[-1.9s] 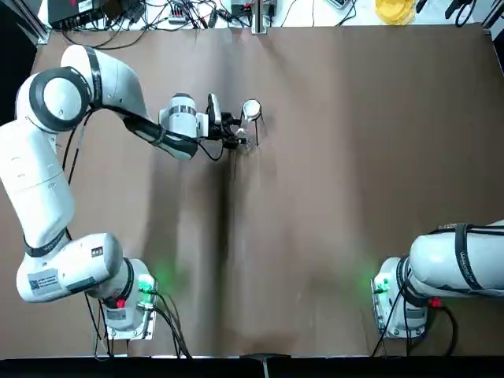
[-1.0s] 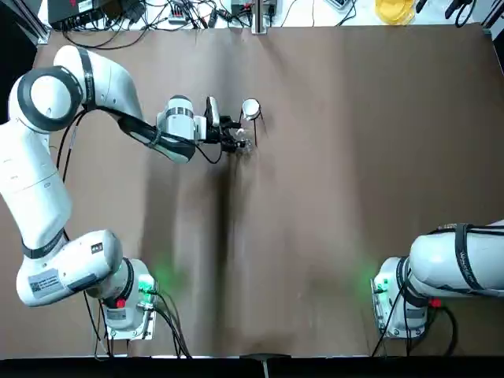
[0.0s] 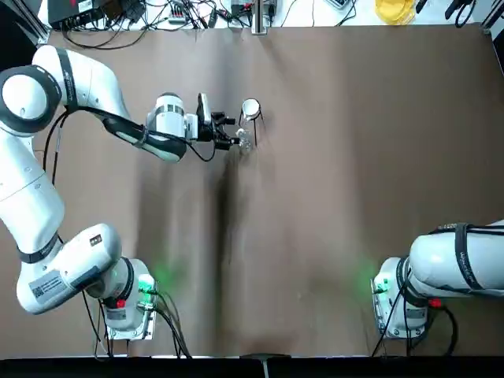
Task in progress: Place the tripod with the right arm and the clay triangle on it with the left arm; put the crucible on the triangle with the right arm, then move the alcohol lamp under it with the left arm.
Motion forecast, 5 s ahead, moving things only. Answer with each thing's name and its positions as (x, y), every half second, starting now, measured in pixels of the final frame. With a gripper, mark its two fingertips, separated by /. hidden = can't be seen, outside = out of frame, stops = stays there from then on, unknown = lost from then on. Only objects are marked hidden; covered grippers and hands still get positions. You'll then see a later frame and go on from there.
left gripper: (239, 141)/(235, 121) (236, 134)/(233, 112) (231, 133)/(231, 110) (225, 142)/(229, 120) (218, 151)/(227, 129) (219, 159)/(229, 138) (226, 162)/(230, 153) (233, 161)/(235, 157) (238, 155)/(240, 151) (242, 150)/(244, 145) (244, 145)/(244, 140)

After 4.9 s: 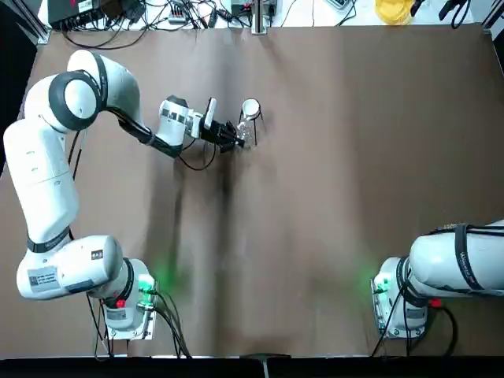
left gripper: (243, 146)/(244, 141) (244, 142)/(245, 137) (247, 141)/(247, 136) (246, 142)/(247, 137) (244, 142)/(244, 137) (241, 140)/(242, 136) (239, 138)/(240, 134) (241, 136)/(242, 132) (239, 135)/(239, 130) (226, 129)/(227, 124) (204, 120)/(209, 110)

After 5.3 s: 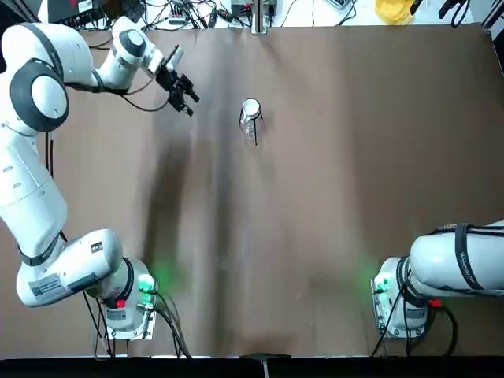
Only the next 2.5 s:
left gripper: (191, 114)/(198, 101) (153, 105)/(156, 93) (130, 78)/(119, 68) (108, 52)/(84, 42) (105, 46)/(76, 41) (113, 40)/(83, 39)

